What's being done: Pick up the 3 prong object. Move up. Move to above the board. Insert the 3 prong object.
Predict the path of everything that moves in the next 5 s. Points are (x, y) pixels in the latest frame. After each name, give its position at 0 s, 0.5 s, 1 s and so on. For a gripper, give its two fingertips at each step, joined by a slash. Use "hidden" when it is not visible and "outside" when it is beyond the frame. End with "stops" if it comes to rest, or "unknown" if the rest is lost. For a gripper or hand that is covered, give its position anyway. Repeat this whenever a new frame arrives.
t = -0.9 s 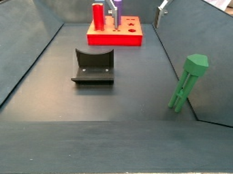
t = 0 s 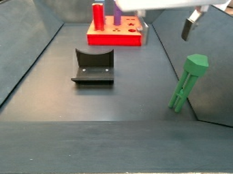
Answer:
green three-prong peg: (188, 81) (188, 81) (188, 81) (188, 81) (191, 80) (194, 80) (198, 72) (202, 64) (194, 46) (168, 18) (149, 5)
gripper: (146, 42)/(181, 39) (166, 58)/(199, 51) (184, 72)/(213, 62) (183, 74)/(213, 64) (191, 70)/(204, 66) (194, 70)/(207, 65) (196, 64)/(209, 60) (208, 50)/(222, 45) (190, 28)/(206, 26) outside outside

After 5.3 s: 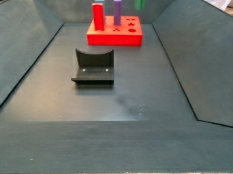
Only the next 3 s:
green three-prong peg: (140, 2) hidden hidden (120, 1) (115, 3) (115, 6) (117, 9)

